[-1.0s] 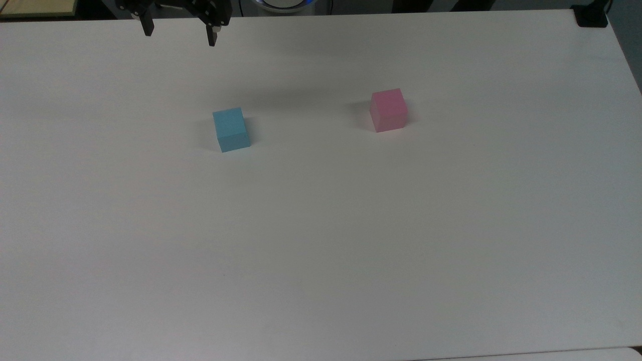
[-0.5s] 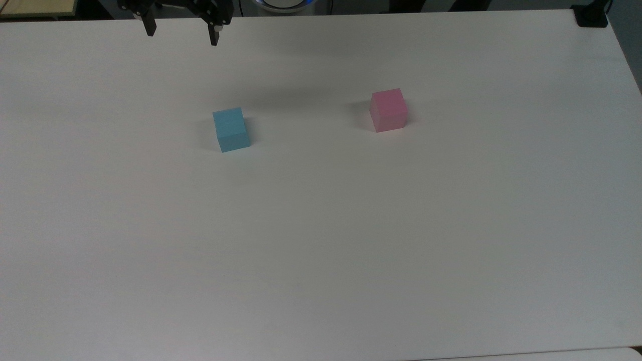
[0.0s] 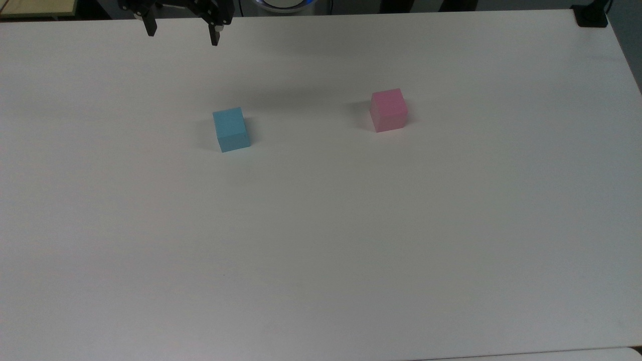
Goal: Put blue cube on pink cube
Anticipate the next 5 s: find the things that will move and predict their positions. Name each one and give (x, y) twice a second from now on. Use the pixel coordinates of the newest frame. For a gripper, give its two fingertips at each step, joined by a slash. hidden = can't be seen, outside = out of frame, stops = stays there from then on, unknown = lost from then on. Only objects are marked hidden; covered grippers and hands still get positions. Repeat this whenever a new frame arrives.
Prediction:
blue cube: (232, 129) (232, 129) (232, 129) (232, 129) (232, 129) (232, 129) (232, 129) (232, 129) (234, 128) (229, 121) (200, 67)
gripper: (156, 36)/(213, 44) (157, 36)/(214, 44) (159, 39)/(216, 46) (145, 63)/(200, 71) (150, 89)/(203, 94) (230, 114)/(274, 105) (220, 116)/(264, 109) (214, 132)/(256, 125) (223, 137)/(251, 132) (220, 130)/(246, 126) (190, 73)/(220, 70)

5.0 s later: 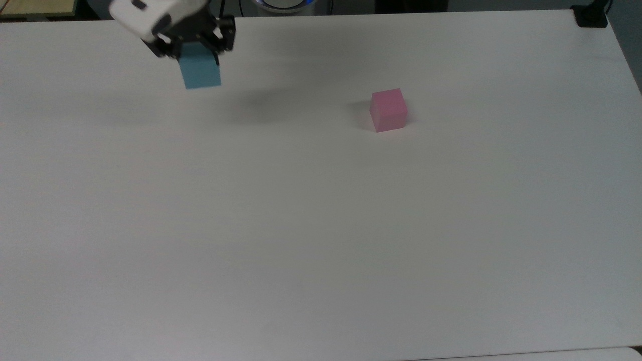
blue cube: (199, 64) (225, 49) (294, 47) (358, 54) (391, 67) (395, 77) (401, 96) (402, 100) (402, 100) (419, 99) (407, 85)
gripper: (187, 69)/(217, 66) (207, 53)/(238, 49) (283, 50)/(312, 44) (345, 62)/(372, 55) (385, 69)/(411, 61) (385, 80)/(410, 71) (393, 100)/(417, 93) (393, 106)/(420, 100) (380, 103)/(421, 94) (360, 77)/(403, 67) (347, 61)/(392, 48)

